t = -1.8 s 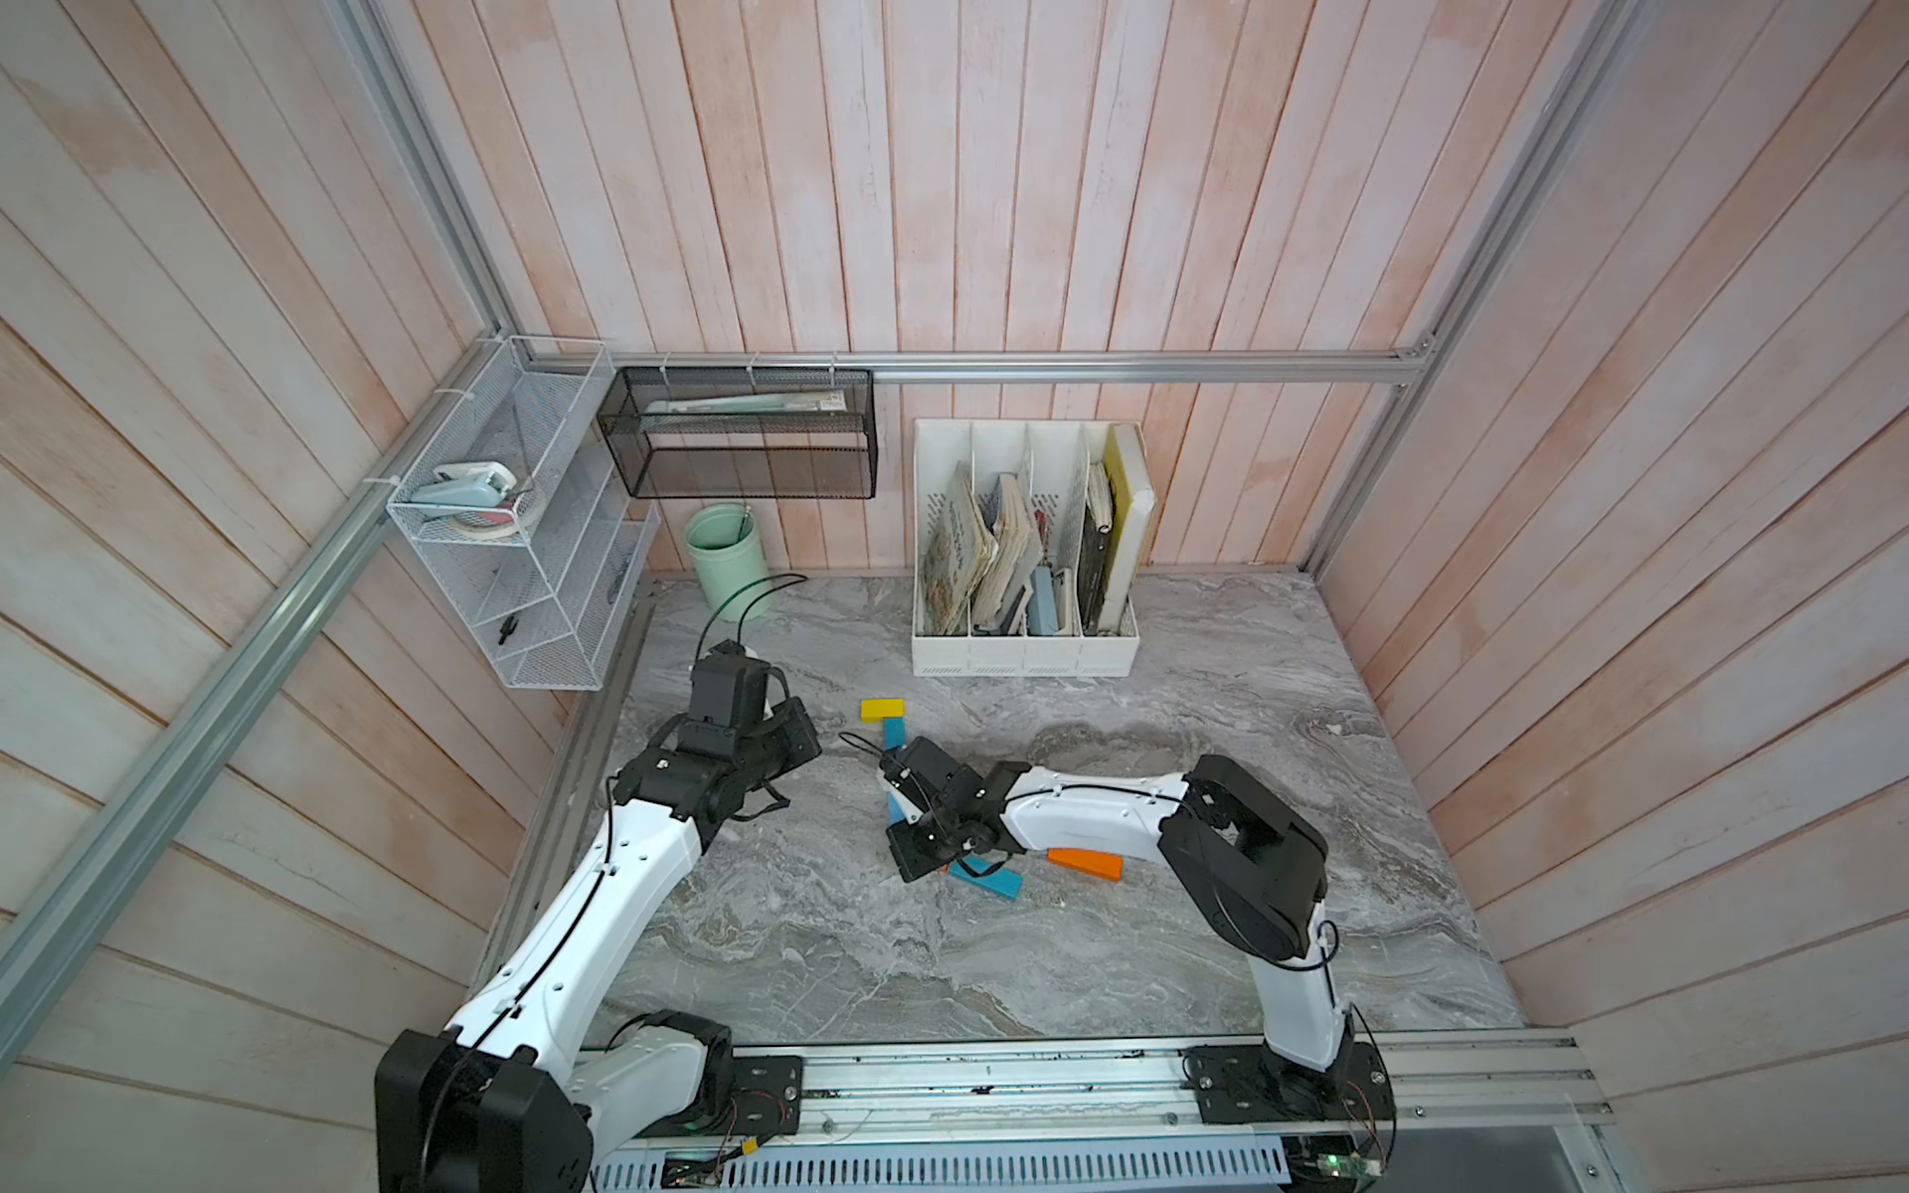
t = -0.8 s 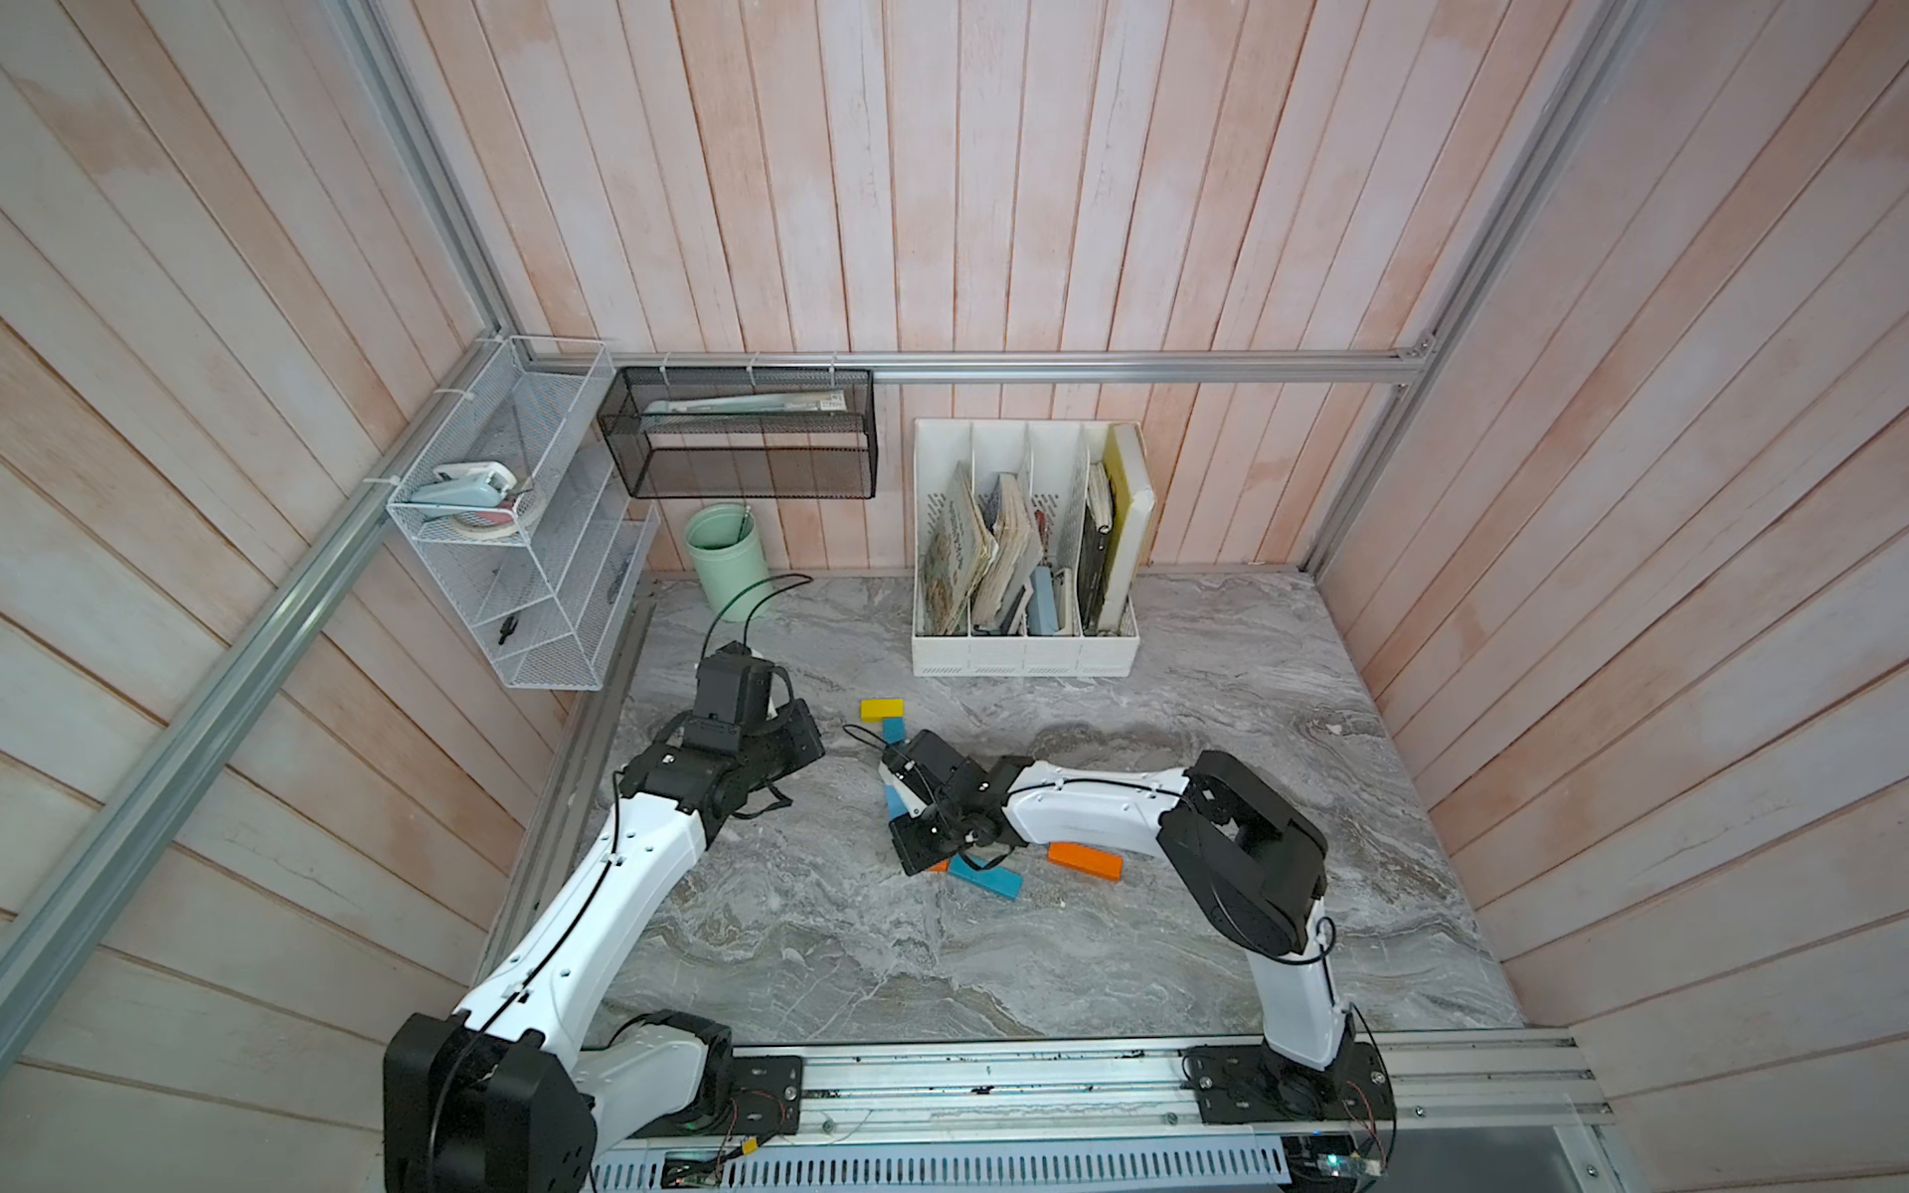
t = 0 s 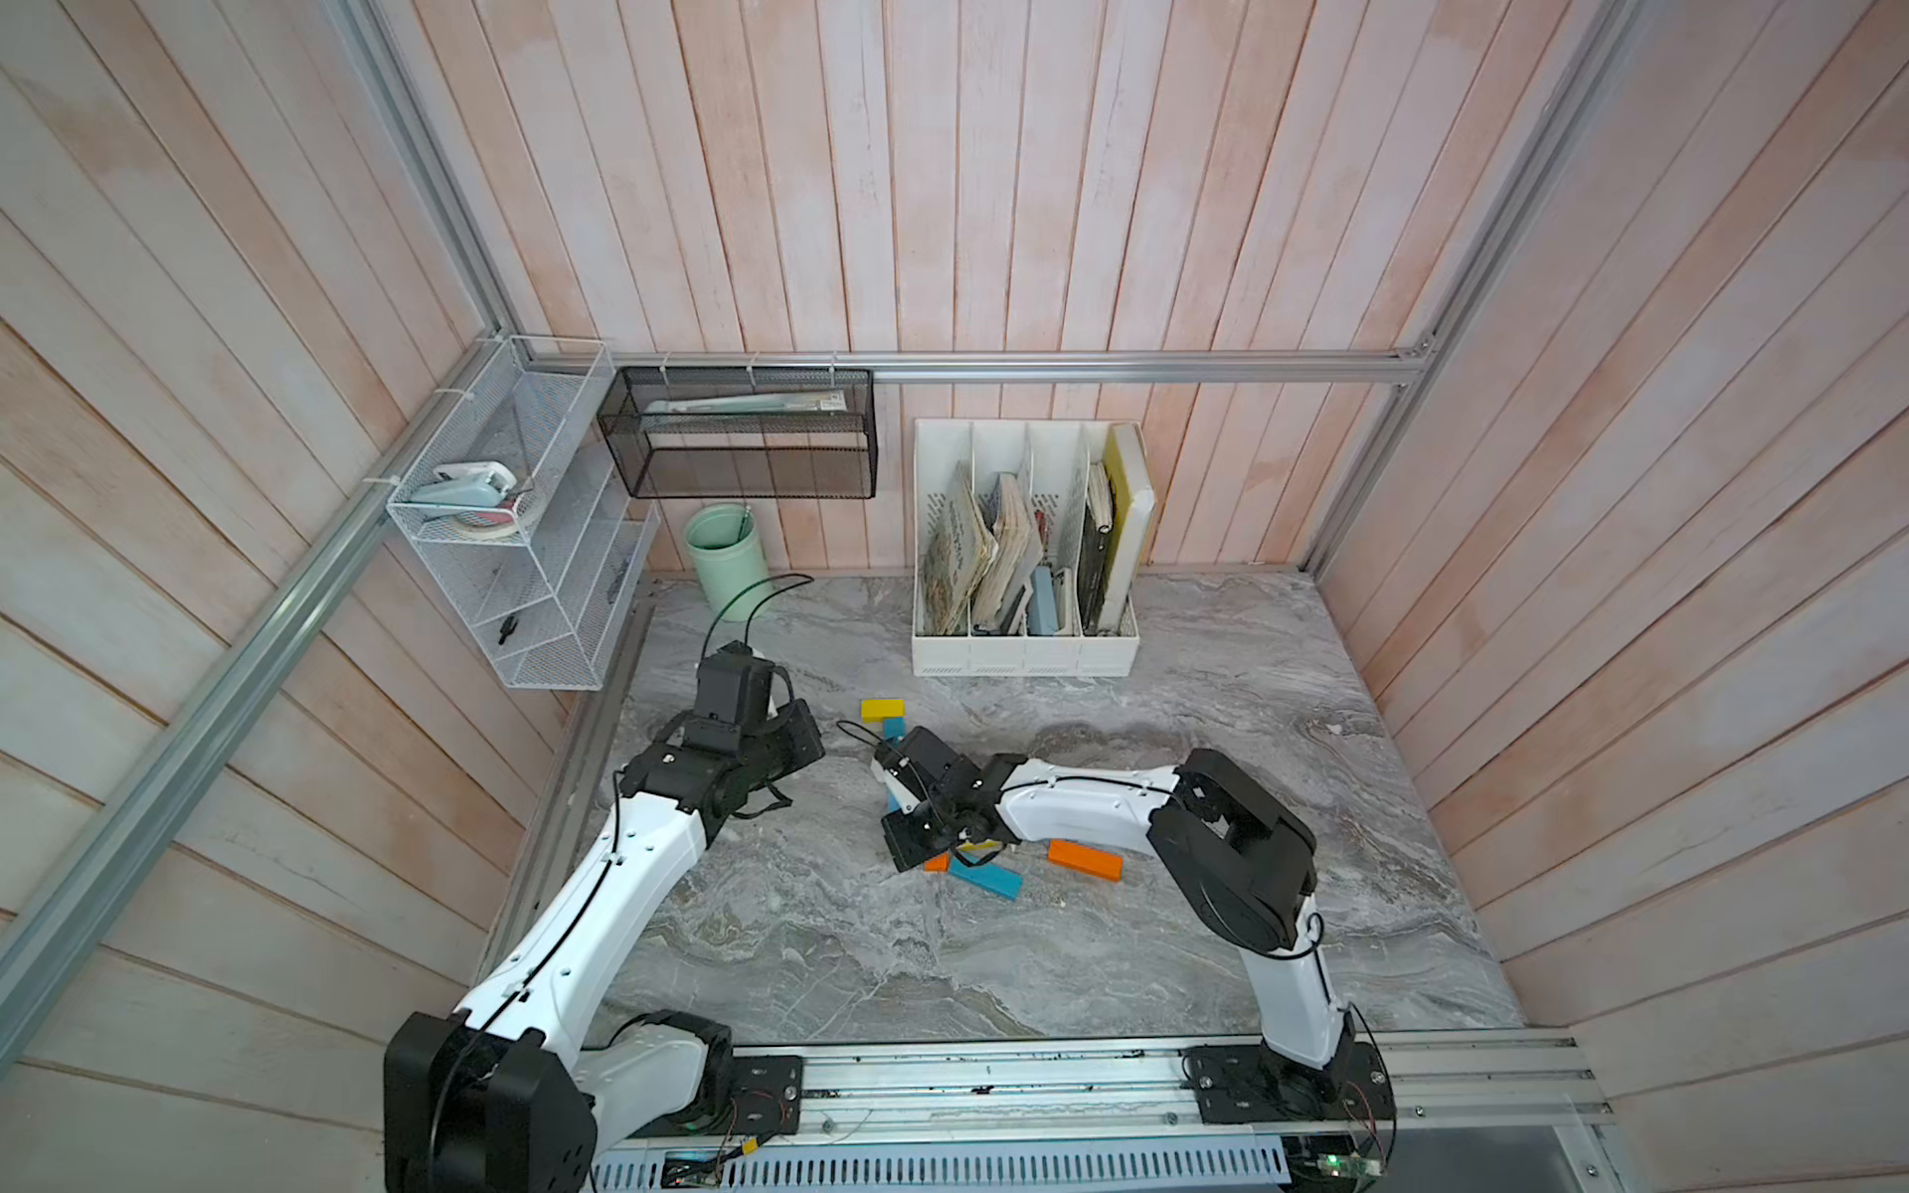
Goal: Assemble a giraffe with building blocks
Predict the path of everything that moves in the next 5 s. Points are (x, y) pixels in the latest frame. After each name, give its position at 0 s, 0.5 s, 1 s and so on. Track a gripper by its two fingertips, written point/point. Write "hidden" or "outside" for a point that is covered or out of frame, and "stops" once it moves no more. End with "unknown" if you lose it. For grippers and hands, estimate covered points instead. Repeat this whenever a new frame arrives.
orange block: (946, 850) (946, 826) (946, 802) stops
robot's left gripper: (807, 733)/(808, 733) (810, 733)/(811, 733) (836, 772)/(837, 772) (845, 784)/(846, 784) (846, 781)/(846, 781) (846, 781)/(847, 781) (858, 794)/(858, 794) (868, 788)/(868, 788) stops
robot's right gripper: (892, 846)/(892, 846) (909, 873)/(910, 872) (936, 823)/(937, 823) (918, 807)/(919, 806) (913, 807)/(913, 806) (910, 805)/(911, 804) (928, 802)/(929, 802) (922, 805)/(923, 804) (909, 798)/(910, 797) stops

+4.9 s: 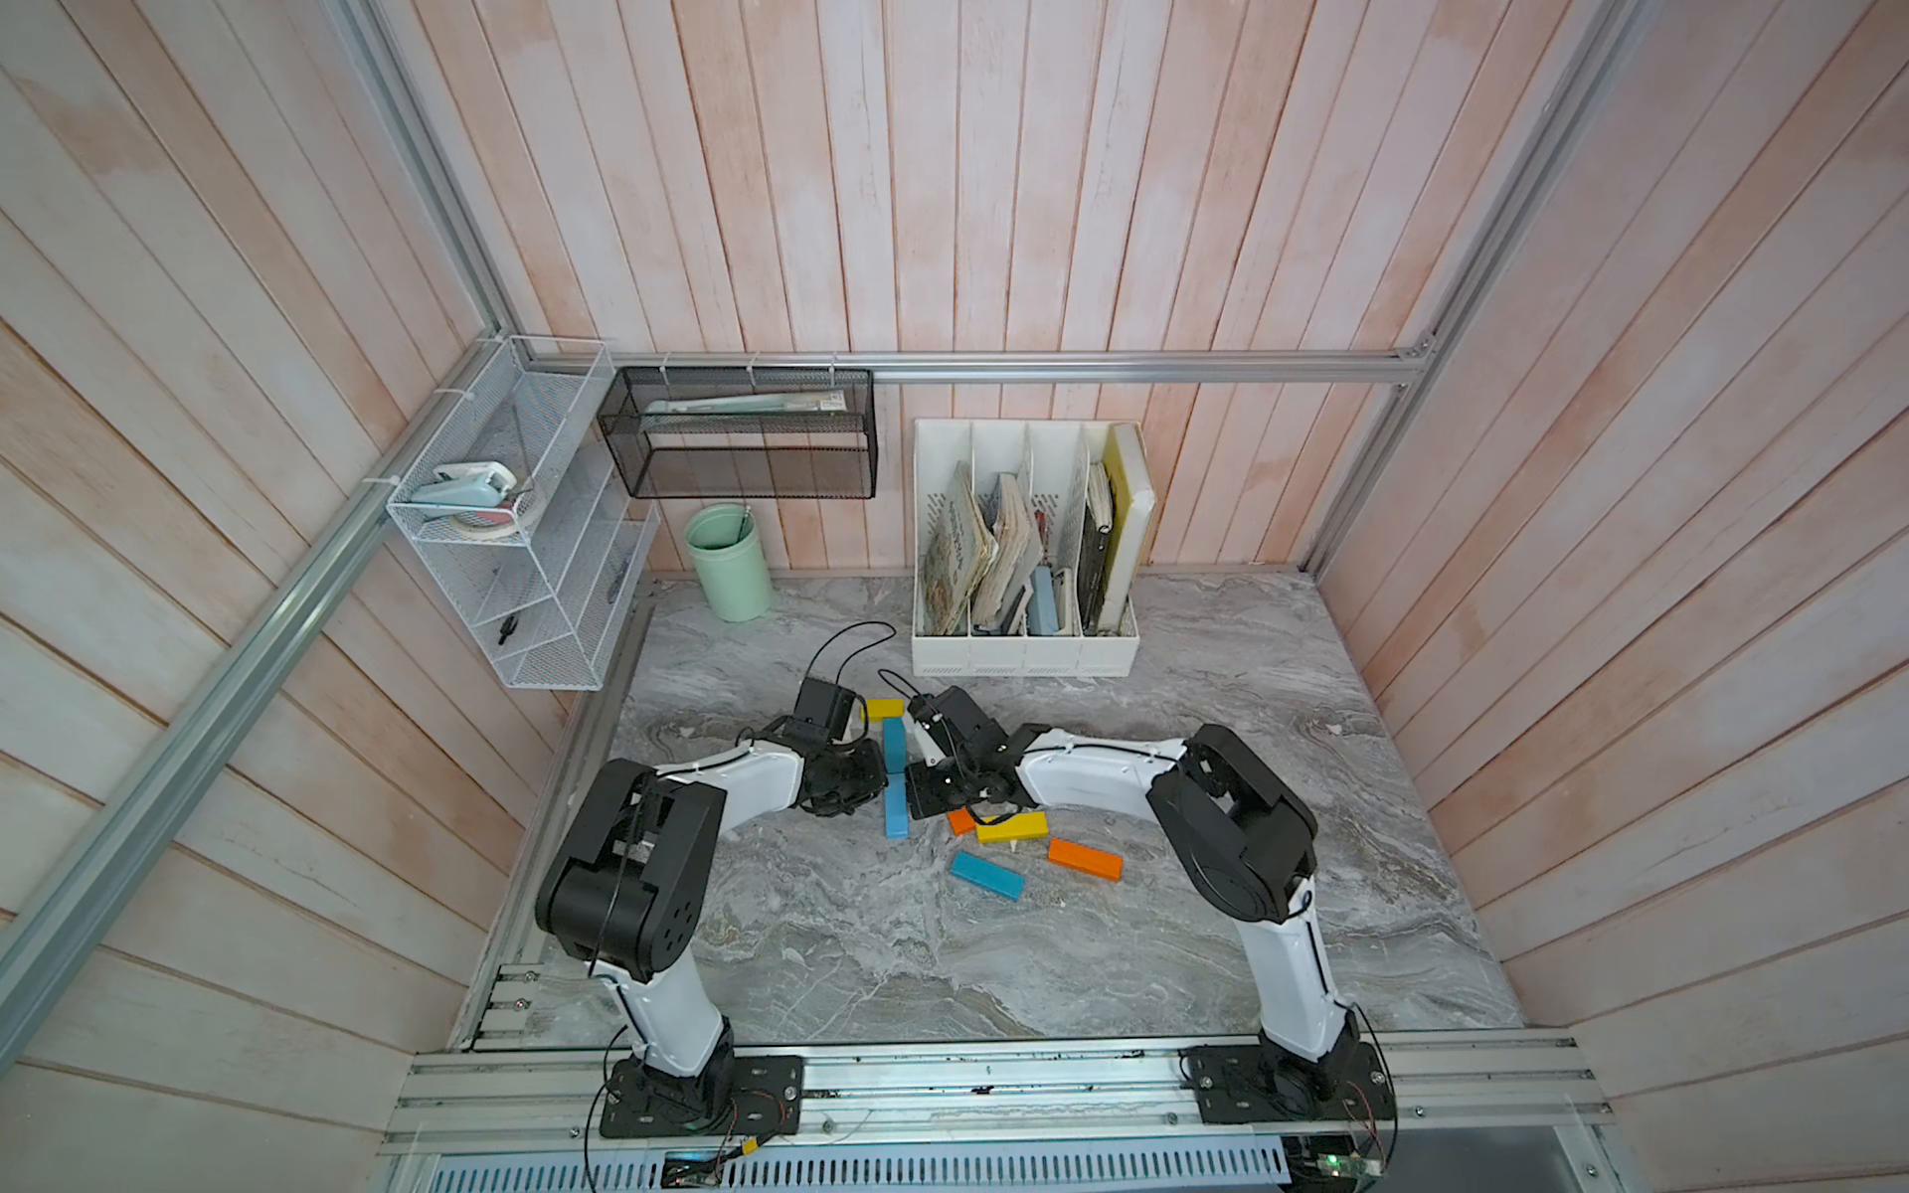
robot's left gripper: (880, 786)/(881, 785) (881, 784)/(882, 783) (882, 784)/(882, 784) (881, 784)/(882, 783) (881, 784)/(882, 783) (881, 784)/(881, 783) (881, 784)/(881, 783) (880, 783)/(881, 783) (836, 756)/(855, 748) (830, 772)/(849, 764) (830, 777)/(848, 769)
robot's right gripper: (908, 797)/(909, 797) (910, 795)/(911, 795) (910, 792)/(911, 792) (908, 790)/(910, 790) (908, 788)/(909, 788) (907, 785)/(908, 785) (907, 785)/(908, 785) (910, 784)/(911, 784) (936, 767)/(975, 754) (939, 820)/(968, 806) (941, 816)/(957, 809)

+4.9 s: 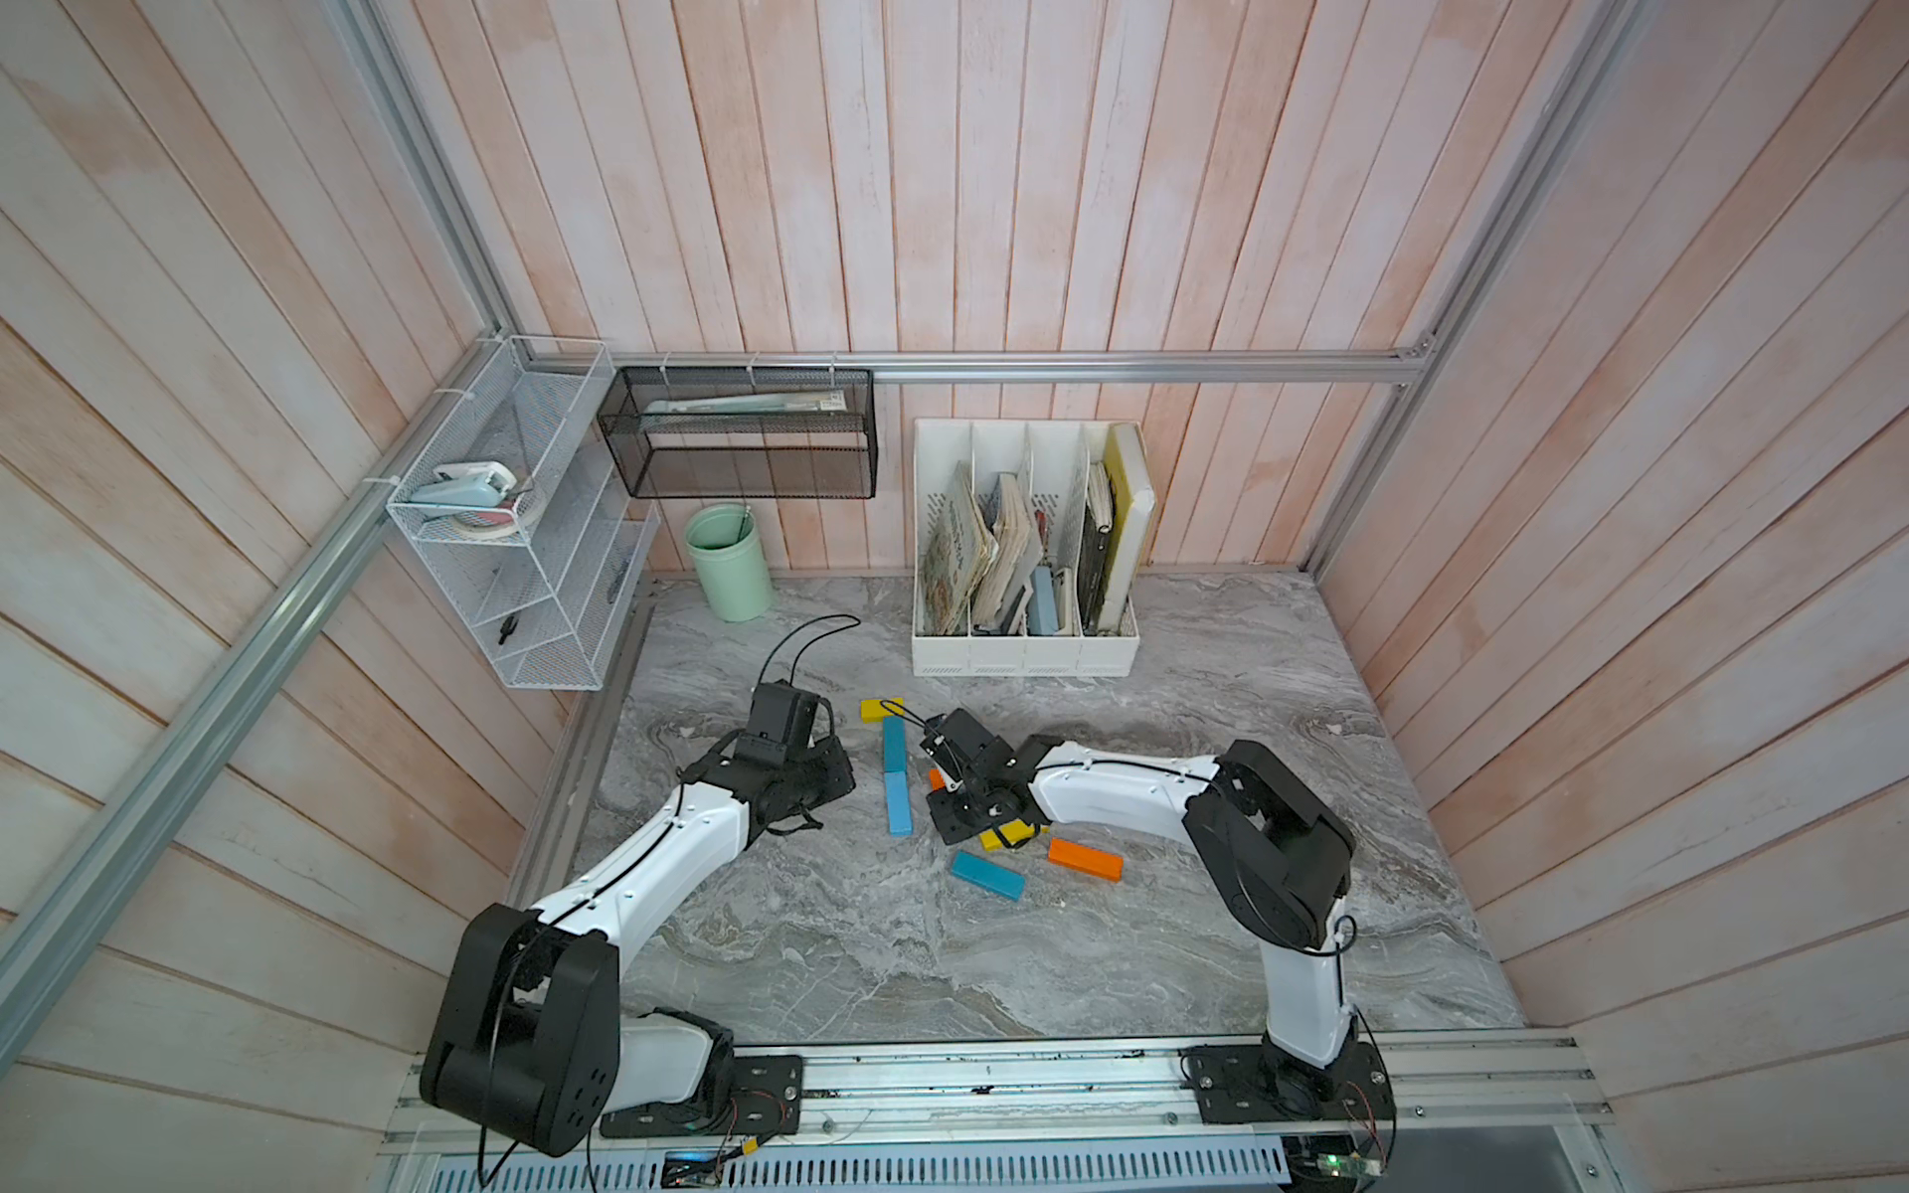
orange block: (946, 799) (934, 805) hidden hidden hidden hidden (910, 880) stops
robot's left gripper: (829, 777)/(848, 769) (831, 777)/(849, 769) (811, 772)/(824, 764) (803, 768)/(815, 760) (806, 767)/(817, 759) (808, 771)/(819, 763) (844, 846)/(844, 846) (879, 881)/(879, 880) stops
robot's right gripper: (937, 822)/(962, 810) (937, 829)/(956, 822) (875, 882)/(898, 881) (888, 885)/(910, 887) (897, 899)/(919, 900) (889, 904)/(930, 903) (959, 882)/(961, 882) (929, 896)/(931, 896) (919, 887)/(920, 887) stops

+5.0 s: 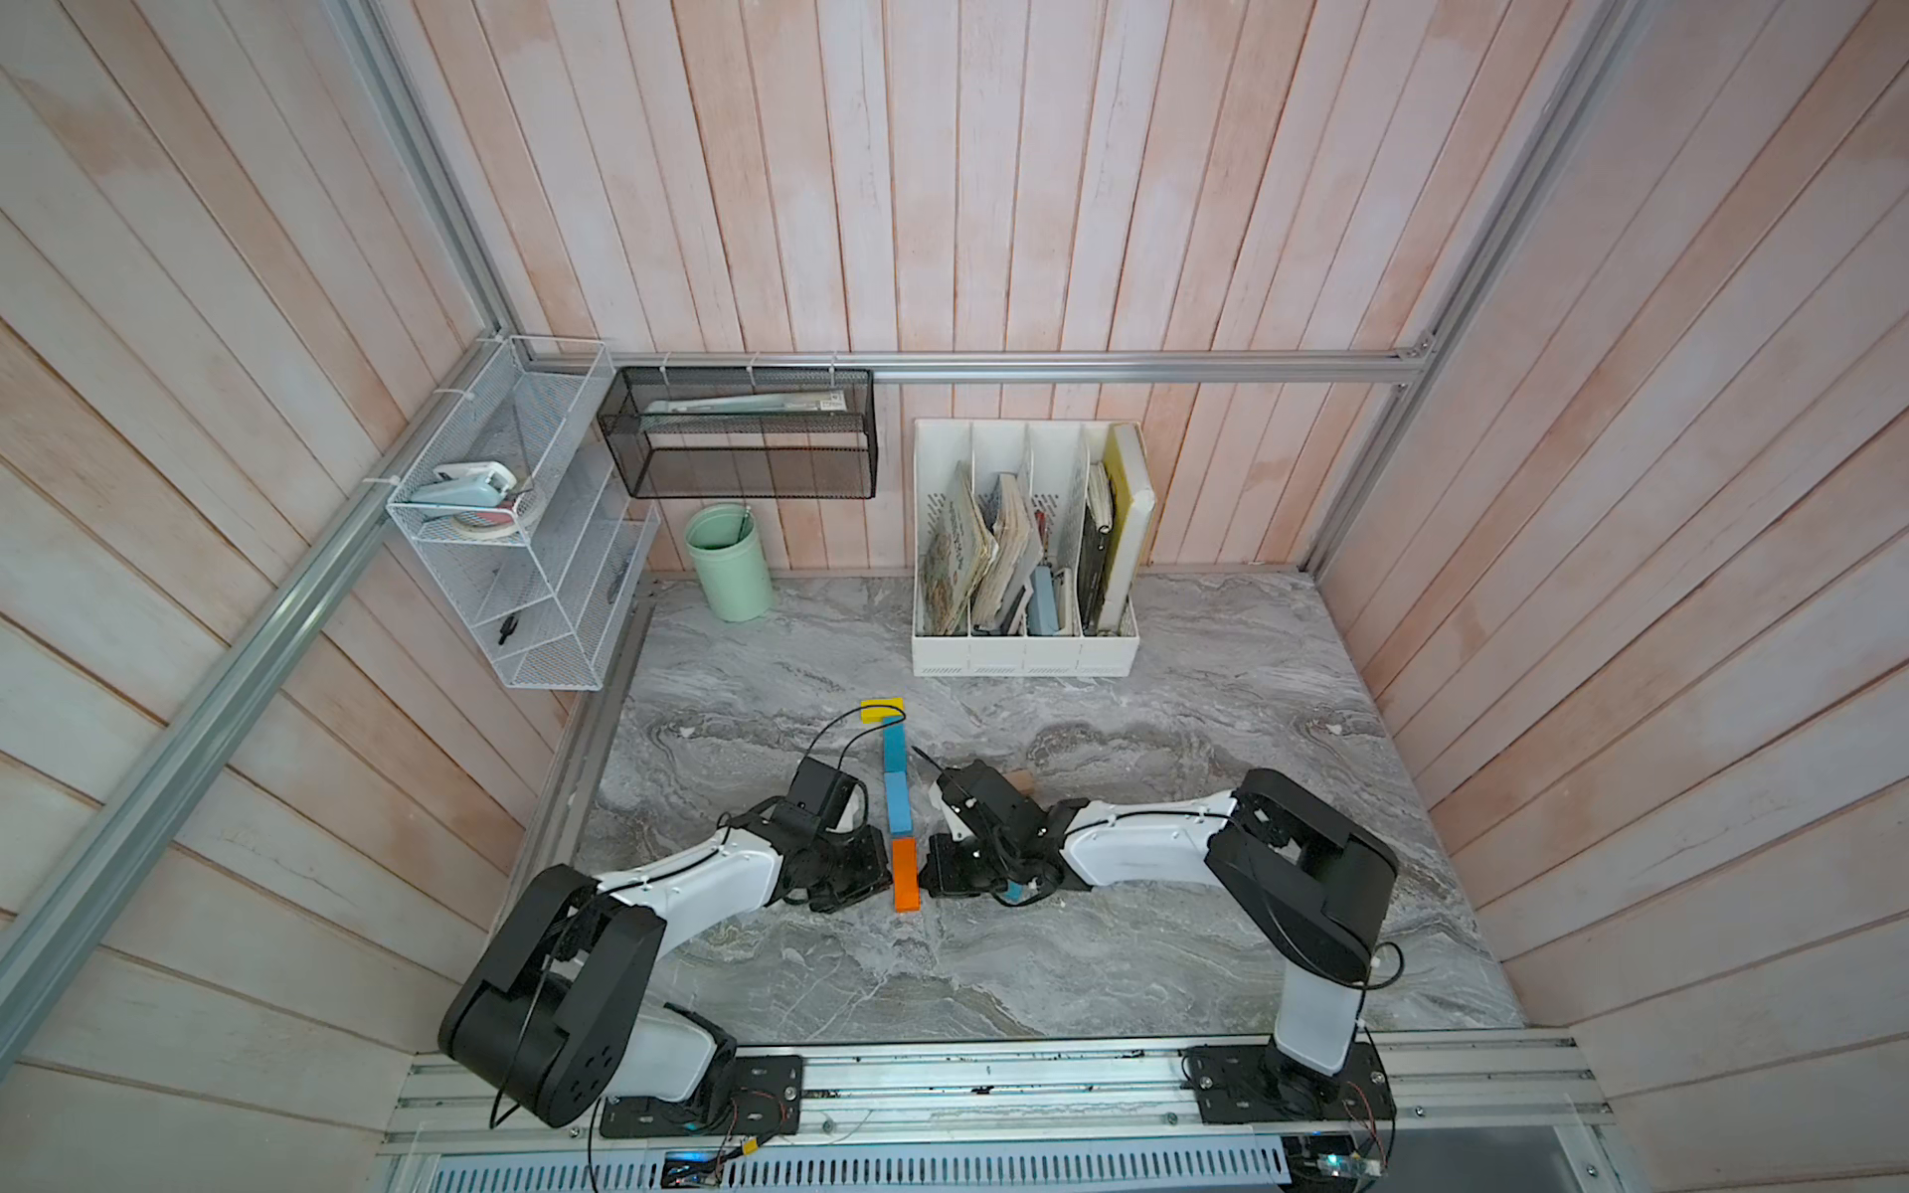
robot's left gripper: (890, 881)/(890, 881) (888, 878)/(889, 877) (865, 880)/(882, 872) (846, 864)/(855, 859) (844, 852)/(849, 849) (845, 849)/(850, 847) (845, 849)/(849, 846) (845, 849)/(849, 846) (845, 849)/(849, 846) (852, 845)/(855, 843) (864, 847)/(867, 845)
robot's right gripper: (919, 882)/(920, 882) (918, 880)/(919, 880) (933, 865)/(949, 864) (956, 855)/(957, 855) (929, 848)/(931, 848) (922, 849)/(924, 849) (918, 850)/(919, 850) (915, 850)/(917, 850) (913, 853)/(914, 853) (922, 878)/(923, 878) (916, 886)/(917, 886)

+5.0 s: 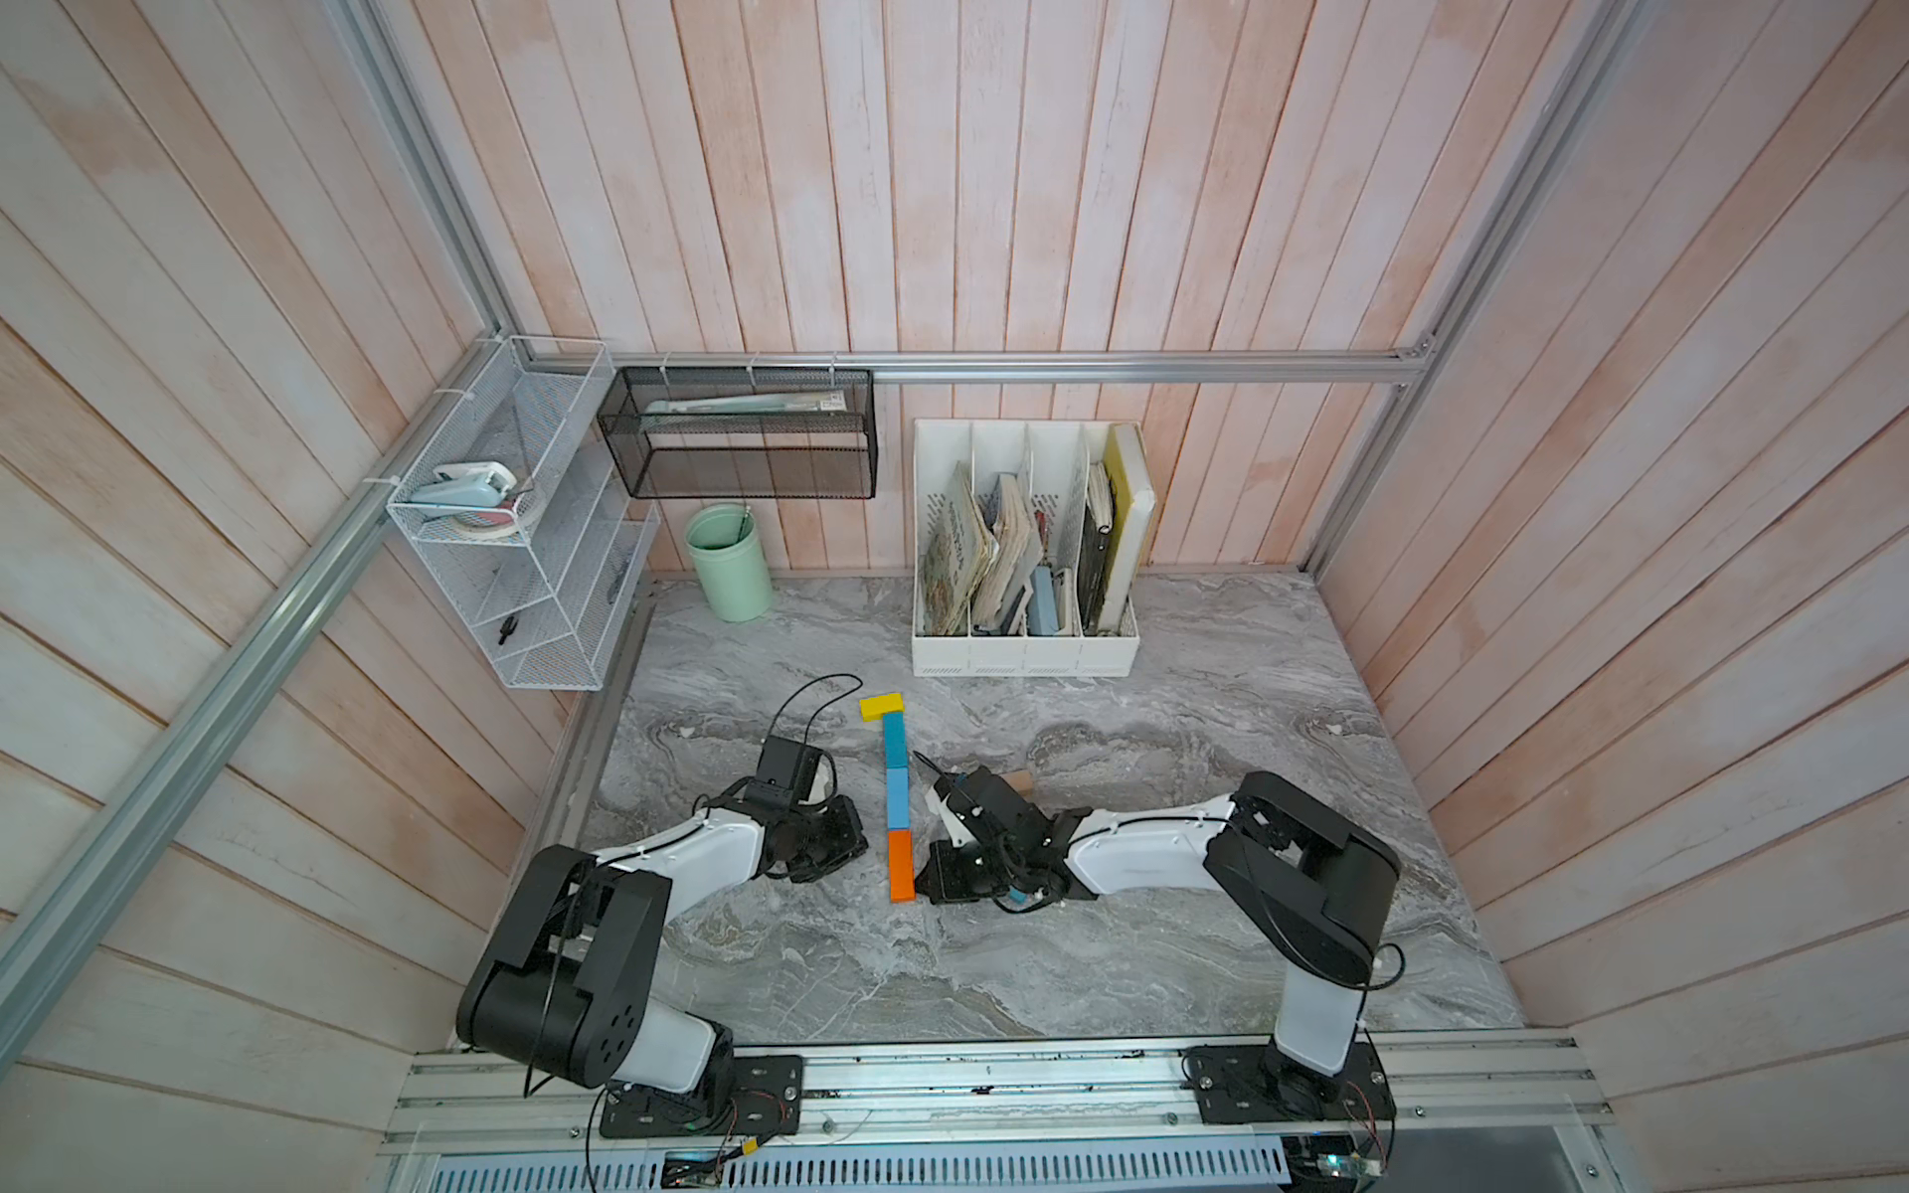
teal block: (999, 880) (999, 880) (999, 880) (994, 874) (995, 872) (1005, 855) (1020, 847) (998, 868) (976, 873) (959, 861) (955, 867)
robot's right gripper: (916, 886)/(917, 886) (913, 886)/(914, 885) (956, 855)/(985, 848) (991, 892)/(1023, 870) (992, 889)/(1022, 867) (1007, 870)/(1018, 859) (1039, 860)/(1044, 839) (1005, 888)/(1000, 868) (983, 893)/(981, 873) (968, 875)/(967, 854) (959, 888)/(959, 867)

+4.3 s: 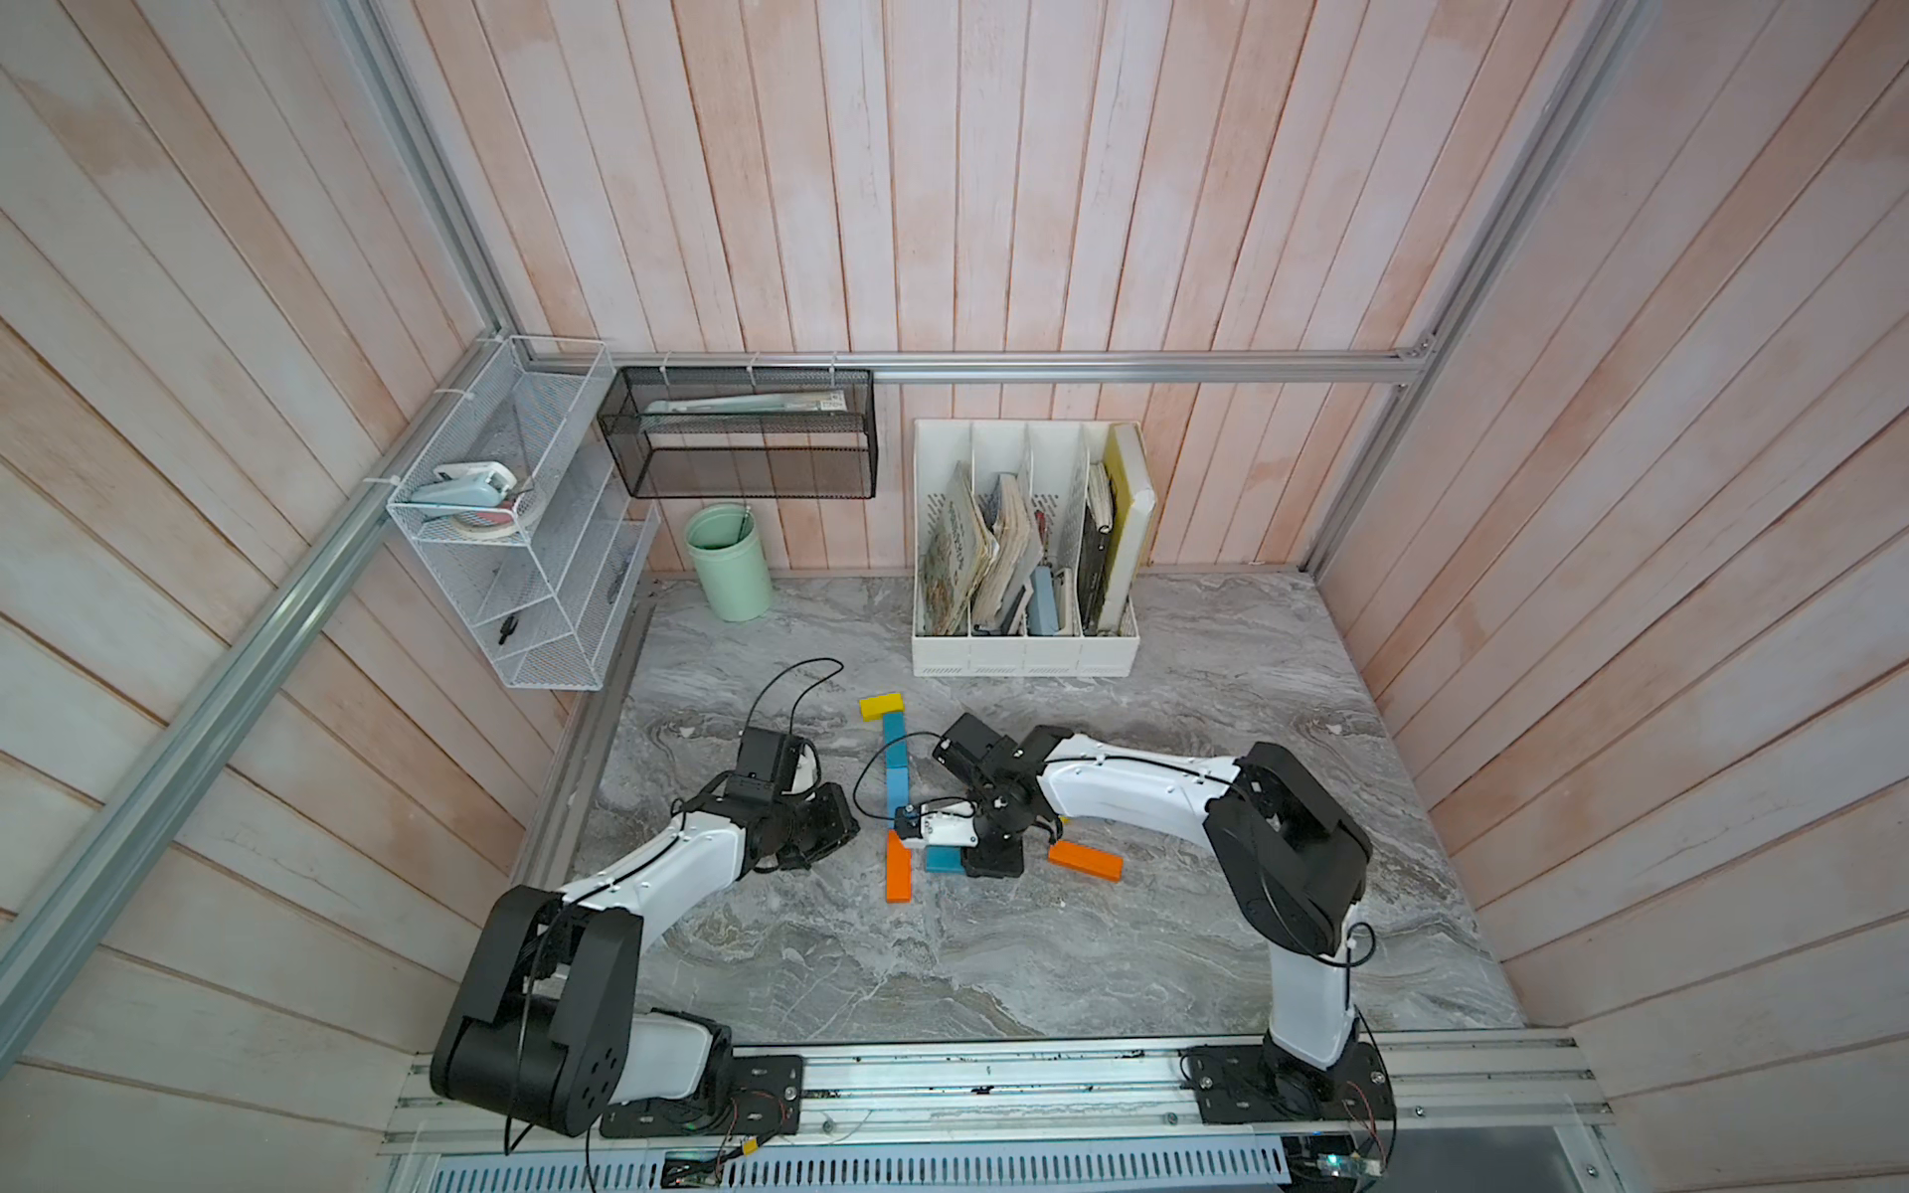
robot's right gripper: (971, 874)/(970, 854) (962, 884)/(962, 863) (958, 889)/(959, 868) (958, 891)/(958, 871) (957, 896)/(958, 875) (957, 900)/(958, 879) (962, 928)/(965, 856) (988, 825)/(1030, 762) (1053, 829)/(1113, 792) (1065, 867)/(1104, 834) (1073, 859)/(1091, 845)

